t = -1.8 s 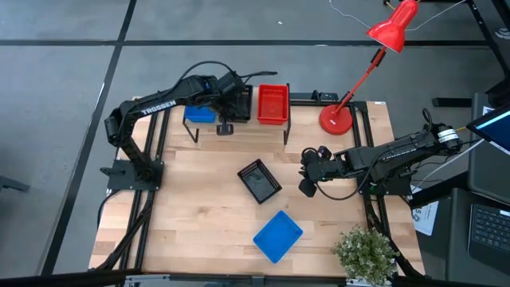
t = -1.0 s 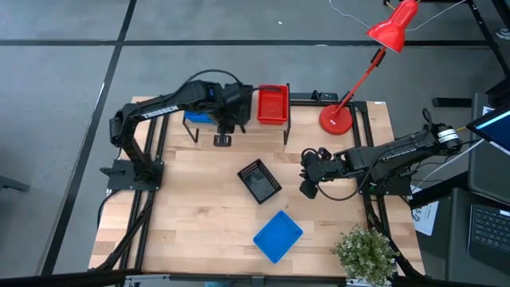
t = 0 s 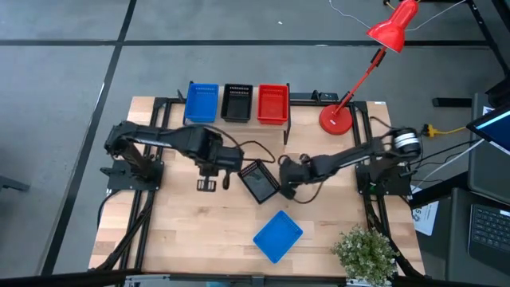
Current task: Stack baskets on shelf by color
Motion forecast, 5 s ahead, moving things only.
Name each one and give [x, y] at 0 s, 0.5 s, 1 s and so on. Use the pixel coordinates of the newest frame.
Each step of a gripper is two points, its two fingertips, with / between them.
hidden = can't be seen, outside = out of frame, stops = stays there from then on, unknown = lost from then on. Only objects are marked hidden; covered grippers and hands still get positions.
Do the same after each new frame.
black plastic basket: [260, 181] [243, 187] [243, 187] [243, 187] [243, 187] [243, 187] [243, 187] [243, 187] [243, 187] [244, 183] [244, 156]
robot's left gripper: [215, 163]/[214, 167] [201, 155]/[202, 160] [230, 189]/[230, 193] [242, 198]/[242, 202] [245, 200]/[245, 204] [246, 203]/[246, 207] [247, 202]/[247, 206] [245, 202]/[246, 209] [245, 204]/[246, 210] [245, 203]/[245, 203] [248, 196]/[248, 196]
robot's right gripper: [287, 178]/[290, 175] [259, 182]/[261, 178] [298, 192]/[299, 188] [328, 190]/[330, 186] [338, 195]/[340, 191] [335, 196]/[337, 193] [334, 196]/[337, 193] [334, 196]/[336, 193] [332, 195]/[334, 192] stops

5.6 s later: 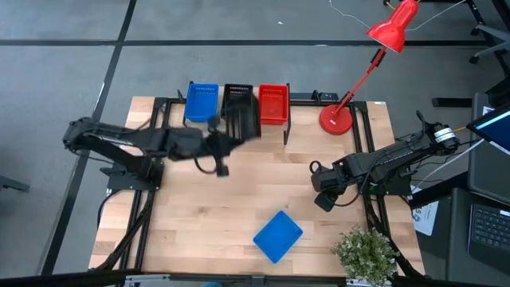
black plastic basket: [243, 116] [237, 86] [234, 91] [235, 98] [237, 101] stops
robot's left gripper: [244, 144]/[244, 144] [238, 101]/[238, 101] [231, 112]/[231, 112] [229, 111]/[230, 112] [232, 110]/[232, 115] [235, 102]/[236, 107] [244, 108]/[245, 112] [247, 114]/[248, 119] [236, 128]/[236, 133] [232, 121]/[233, 125] [241, 138]/[241, 143]
robot's right gripper: [327, 198]/[329, 195] [327, 198]/[329, 195] [322, 197]/[324, 194] [320, 197]/[322, 194] stops

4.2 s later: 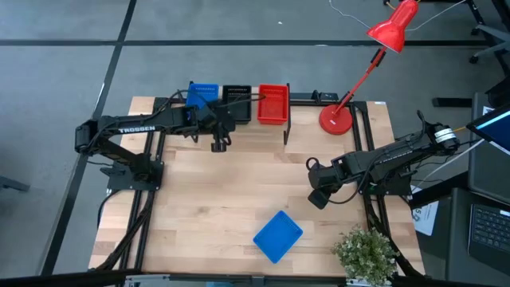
blue plastic basket: [278, 237] [278, 237] [278, 237] [278, 237] [278, 237] [266, 213] [243, 166] [237, 164] [225, 166] stops
robot's left gripper: [232, 123]/[233, 127] [233, 121]/[233, 126] [229, 156]/[228, 160] [207, 174]/[207, 178] [207, 184]/[206, 188] [208, 184]/[207, 188] [207, 184]/[206, 188] [209, 186]/[208, 190] [211, 186]/[210, 190] [215, 187]/[214, 191] [218, 184]/[217, 188]
robot's right gripper: [318, 195]/[320, 193] [318, 195]/[320, 193] [308, 195]/[310, 192] [276, 207]/[275, 202] [283, 246]/[283, 242] [269, 216]/[270, 211] [244, 172]/[246, 168] [264, 159]/[267, 156] [241, 173]/[244, 170] [280, 173]/[282, 169] [310, 176]/[313, 173]

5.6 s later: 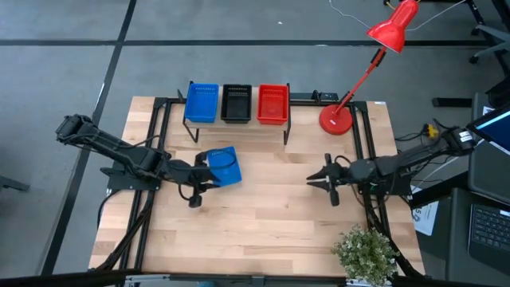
blue plastic basket: [225, 167] [225, 167] [225, 167] [225, 167] [224, 170] [221, 163] [208, 121] [197, 92] [196, 93] [198, 95] [199, 97]
robot's left gripper: [221, 182]/[221, 186] [228, 170]/[228, 174] [228, 176]/[229, 181] [227, 178]/[228, 185] [225, 181]/[227, 188] [231, 195]/[231, 195] [209, 139]/[209, 139] [198, 112]/[198, 112] stops
robot's right gripper: [307, 184]/[306, 180] [314, 177]/[314, 172] stops

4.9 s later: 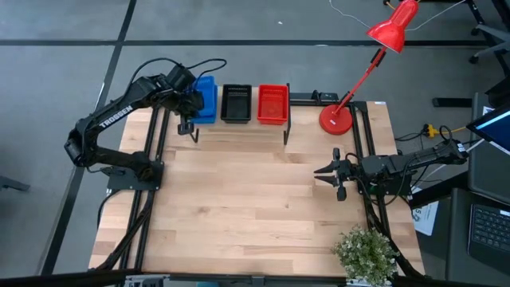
robot's left gripper: [200, 115]/[200, 115] [196, 111]/[196, 114] [197, 101]/[197, 106] [198, 68]/[199, 73] [202, 70]/[203, 74] [202, 86]/[204, 91] [233, 111]/[234, 116] [228, 109]/[229, 114] [221, 111]/[222, 116] [222, 111]/[223, 116] [226, 115]/[226, 120]

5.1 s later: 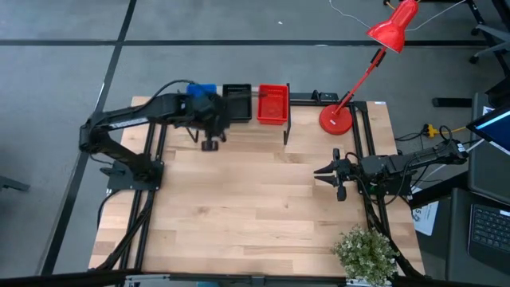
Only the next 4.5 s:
robot's left gripper: [226, 121]/[226, 126] [199, 143]/[199, 148] [200, 161]/[200, 166] stops
robot's right gripper: [315, 177]/[314, 173] [315, 177]/[314, 173] [315, 177]/[314, 173] [315, 177]/[314, 172] [315, 178]/[314, 174] [317, 184]/[315, 179] [327, 172]/[326, 167] [322, 172]/[321, 168] stops

